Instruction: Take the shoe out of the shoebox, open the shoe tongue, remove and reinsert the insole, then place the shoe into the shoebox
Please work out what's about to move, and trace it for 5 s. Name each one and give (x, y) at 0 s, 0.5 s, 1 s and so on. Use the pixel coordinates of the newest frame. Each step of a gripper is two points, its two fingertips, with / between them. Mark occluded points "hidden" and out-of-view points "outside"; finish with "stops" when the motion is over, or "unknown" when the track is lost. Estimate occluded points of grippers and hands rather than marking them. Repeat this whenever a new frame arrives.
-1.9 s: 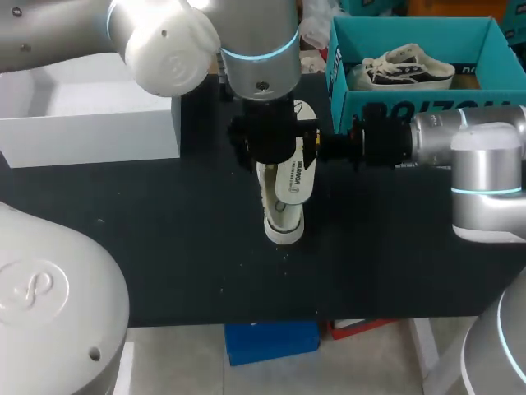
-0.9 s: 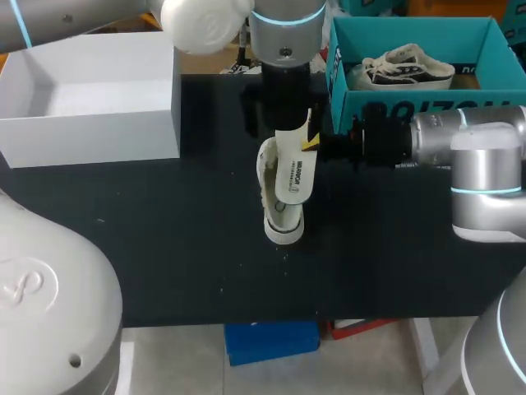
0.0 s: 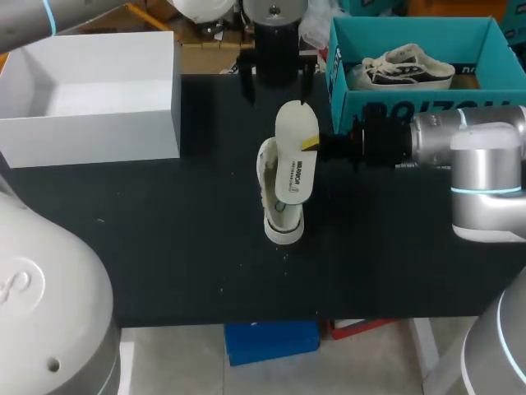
robot's left gripper: (302, 102)/(259, 103) (305, 88)/(263, 90) (310, 91)/(268, 94) (311, 117)/(266, 119) (315, 152)/(268, 154) (292, 165)/(247, 171) (277, 163)/(241, 178) (272, 169)/(243, 188) (262, 160)/(250, 185) (263, 156)/(257, 181) (272, 153)/(270, 171)

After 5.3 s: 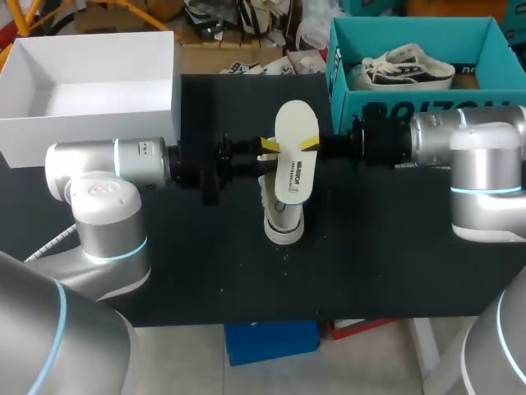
white insole: (296, 153) (296, 153) (296, 153) (297, 152) (288, 165) (267, 200) (252, 217) (251, 225) (257, 232) (263, 229) (272, 212)
robot's left gripper: (279, 150)/(277, 165) (289, 148)/(287, 160) (294, 150)/(293, 158) (295, 151)/(295, 152) (288, 164)/(288, 166) (265, 200)/(264, 202) (251, 213)/(250, 214) (251, 222)/(250, 224) (259, 232)/(257, 234) (259, 229)/(258, 231) (271, 210)/(270, 211)
robot's right gripper: (300, 148)/(300, 149) (300, 148)/(300, 149) (300, 148)/(300, 149) (300, 148)/(301, 149) (317, 142)/(321, 163) (354, 147)/(364, 177) (374, 148)/(386, 179) (377, 153)/(391, 186) (394, 166)/(410, 199) (402, 170)/(417, 203) (401, 170)/(417, 203)

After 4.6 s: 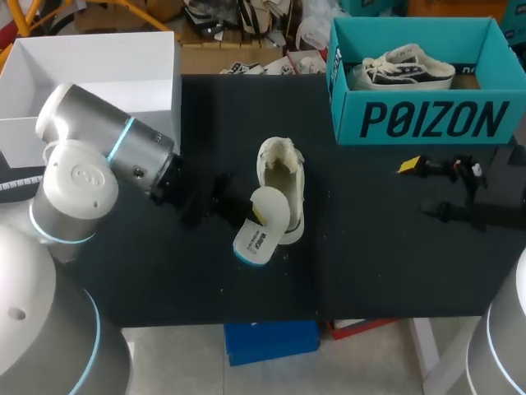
white insole: (264, 226) (275, 208) (281, 196) (284, 190) (284, 197) (283, 199) (284, 197) (285, 193) (284, 189) stops
robot's left gripper: (262, 224)/(261, 226) (274, 207)/(272, 209) (280, 194)/(278, 195) (287, 188)/(286, 189) (294, 185)/(280, 197) (288, 201)/(275, 211) (281, 209)/(280, 210) (283, 206)/(282, 206) (280, 199)/(279, 200) (288, 192)/(281, 199) (287, 203)/(278, 210)

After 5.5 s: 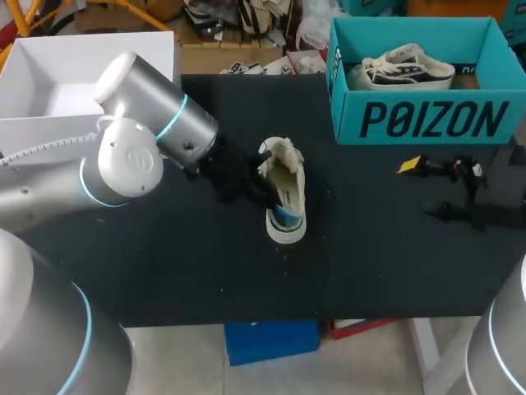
robot's left gripper: (283, 205)/(281, 206) (290, 206)/(282, 213) (277, 193)/(262, 203) (279, 209)/(279, 209) (283, 215)/(283, 215) (290, 202)/(290, 202) (266, 168)/(266, 168) (253, 142)/(253, 142) (276, 147)/(276, 147) (270, 171)/(270, 171) (263, 150)/(263, 150)

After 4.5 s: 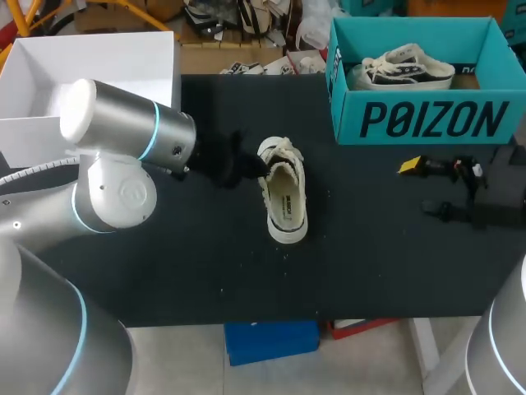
white insole: (284, 190) (284, 190) (284, 190) (284, 190) (284, 190) (284, 190) (284, 190) (284, 190) (284, 190) (284, 189) (279, 170)
black and white canvas shoe: (284, 189) (284, 189) (284, 189) (284, 189) (284, 189) (284, 189) (284, 189) (284, 189) (284, 189) (284, 189) (279, 168)
robot's left gripper: (270, 171)/(270, 171) (263, 150)/(263, 150) (281, 158)/(281, 158) (283, 167)/(283, 167) (264, 157)/(264, 158) (262, 155)/(240, 171) (270, 167)/(244, 179) (270, 176)/(252, 184) (272, 185)/(253, 190) (271, 188)/(263, 190) (273, 177)/(272, 177)

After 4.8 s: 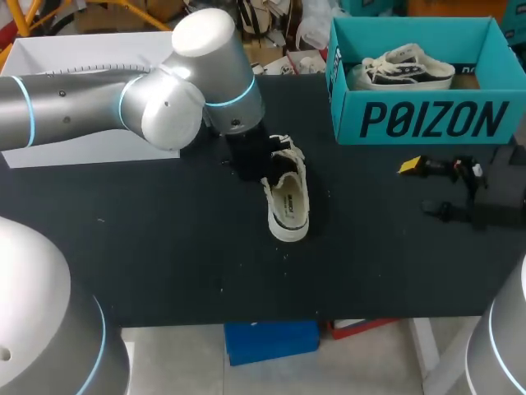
white insole: (284, 188) (272, 141) (252, 102) (236, 100) (209, 78) (174, 62) (136, 57) (109, 55) (102, 80) hidden hidden
black and white canvas shoe: (284, 188) (271, 140) (251, 100) (234, 98) (207, 75) (172, 58) (134, 53) (108, 51) (101, 77) (97, 97) (97, 111)
robot's left gripper: (272, 185)/(271, 185) (270, 149)/(269, 149) (234, 105)/(234, 106) (211, 100)/(211, 101) (199, 71)/(198, 72) (166, 59)/(165, 60) (128, 59)/(127, 60) (104, 56)/(104, 57) (100, 80)/(100, 81) (100, 107)/(100, 108) (97, 116)/(97, 116)

